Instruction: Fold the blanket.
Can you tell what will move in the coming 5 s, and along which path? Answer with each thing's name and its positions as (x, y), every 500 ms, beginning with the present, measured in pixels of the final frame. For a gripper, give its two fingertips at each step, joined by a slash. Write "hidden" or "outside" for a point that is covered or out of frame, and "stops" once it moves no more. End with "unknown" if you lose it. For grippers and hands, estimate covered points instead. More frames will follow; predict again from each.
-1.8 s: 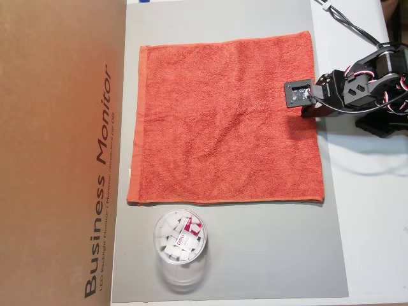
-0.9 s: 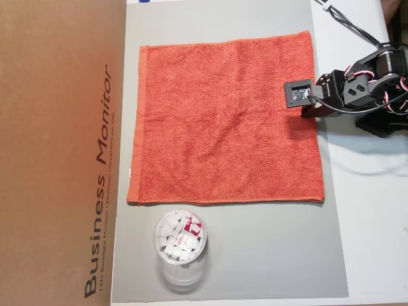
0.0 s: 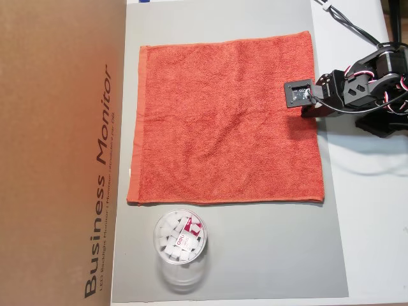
gripper: (300, 113)/(300, 113) (300, 113)/(300, 113) (299, 111)/(299, 111) (301, 103)/(301, 103) (295, 83)/(295, 83) (294, 53)/(294, 53) (307, 19)/(307, 19) (319, 1)/(319, 1) outside (320, 3)/(344, 3) (310, 16)/(329, 15)

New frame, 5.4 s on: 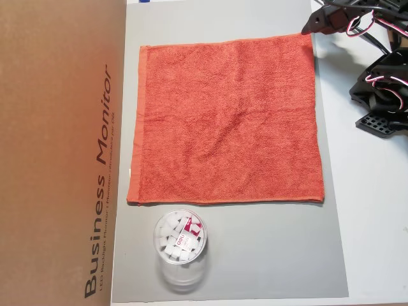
orange-red towel: (228, 121) (228, 121) (228, 121) (228, 121) (228, 121) (228, 121) (228, 121) (230, 118) (235, 111) (239, 104) (243, 97)
gripper: (301, 31)/(320, 27) (300, 34)/(318, 28) (298, 41)/(315, 34) (294, 45)/(310, 37) (293, 46)/(305, 39) (291, 47)/(302, 39) (292, 47)/(297, 43) (298, 41)/(298, 41) (300, 25)/(300, 25) (301, 8)/(301, 8) outside

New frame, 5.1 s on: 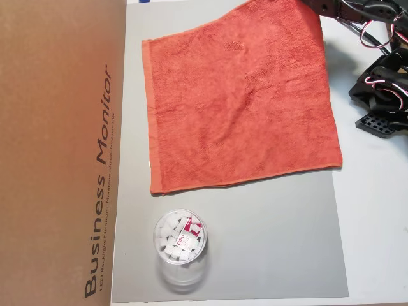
orange-red towel: (244, 96) (242, 95) (240, 94) (233, 99) (225, 109) (220, 118) (216, 127) (215, 128) (215, 129) (214, 133) (212, 138)
gripper: outside outside outside outside (213, 17)/(213, 17) (192, 51)/(192, 51) (182, 102)/(182, 102) (181, 125)/(181, 125) (177, 147)/(177, 147) (170, 161)/(170, 161) (174, 184)/(174, 184)

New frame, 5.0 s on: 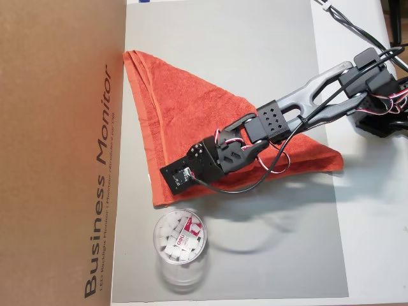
gripper: (174, 184)/(174, 184) (177, 185)/(177, 185) (180, 189)/(180, 189) (181, 193)/(175, 183) (185, 200)/(177, 188) (203, 207)/(193, 195) (215, 210)/(205, 198) (230, 199)/(219, 185) (266, 170)/(255, 155) (292, 146)/(278, 135) (299, 131)/(285, 127)

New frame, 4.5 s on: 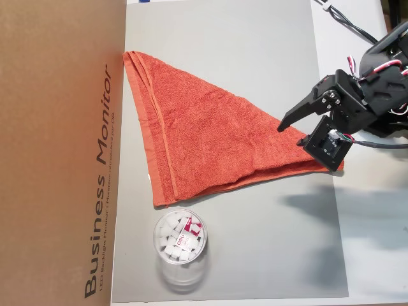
orange-red towel: (212, 138) (212, 138) (212, 138) (212, 138) (212, 138) (212, 138) (212, 138) (212, 138) (205, 140) (200, 142) (200, 142)
gripper: (292, 146)/(278, 135) (299, 131)/(285, 127) (318, 127)/(304, 129) (307, 143)/(293, 144) (331, 156)/(315, 155) (332, 152)/(317, 149) (332, 150)/(318, 145) (312, 170)/(299, 163) (296, 195)/(285, 187) (306, 191)/(293, 183) (300, 174)/(286, 171)

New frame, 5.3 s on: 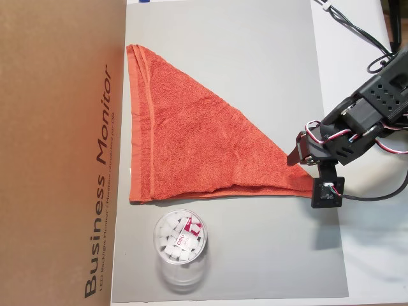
orange-red towel: (200, 142) (200, 142) (200, 142) (200, 142) (200, 142) (200, 142) (201, 142) (207, 142) (211, 142) (208, 140) (203, 139)
gripper: (304, 167)/(290, 168) (319, 168)/(305, 171) (318, 175)/(305, 179) (314, 181)/(301, 185) (312, 183)/(300, 186) (308, 188)/(304, 189) (308, 187)/(307, 188) (321, 179)/(320, 179) (325, 183)/(323, 183) (309, 177)/(308, 177) (275, 143)/(274, 142)

